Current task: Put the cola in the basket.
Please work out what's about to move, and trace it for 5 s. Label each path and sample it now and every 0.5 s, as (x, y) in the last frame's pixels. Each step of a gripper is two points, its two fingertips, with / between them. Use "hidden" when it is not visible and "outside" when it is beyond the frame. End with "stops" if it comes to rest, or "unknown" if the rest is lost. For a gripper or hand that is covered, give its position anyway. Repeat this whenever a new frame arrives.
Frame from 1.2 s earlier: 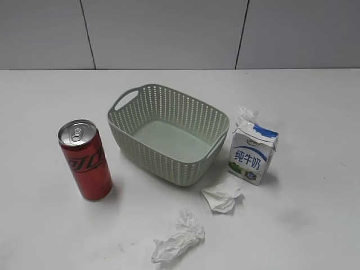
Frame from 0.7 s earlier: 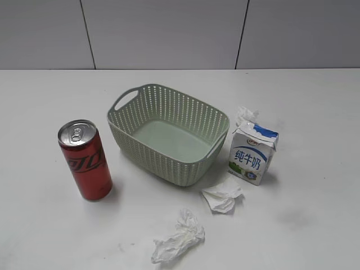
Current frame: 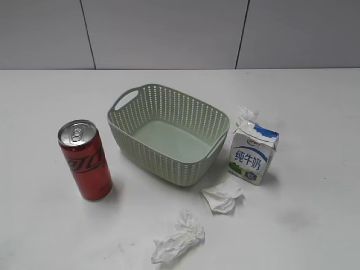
red cola can: (85, 160) (85, 160) (85, 160) (85, 160) (85, 160) (85, 161) (81, 158) (98, 80) (128, 49) (162, 95) (170, 114)
robot's left gripper: outside outside outside (40, 98)/(69, 111) (61, 130)/(87, 147) (66, 146)/(91, 163) (62, 151)/(84, 166) (79, 60)/(104, 74) (101, 14)/(126, 28) (153, 97)/(173, 111) (157, 101)/(176, 116)

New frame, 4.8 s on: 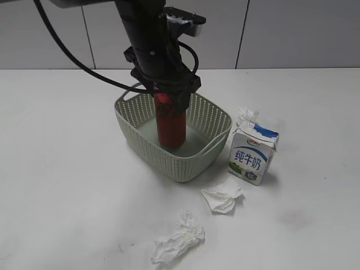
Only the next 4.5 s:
robot's left gripper: (157, 93)/(176, 108) (157, 97)/(178, 113) (134, 35)/(162, 52) (18, 11)/(49, 18) outside outside outside stops

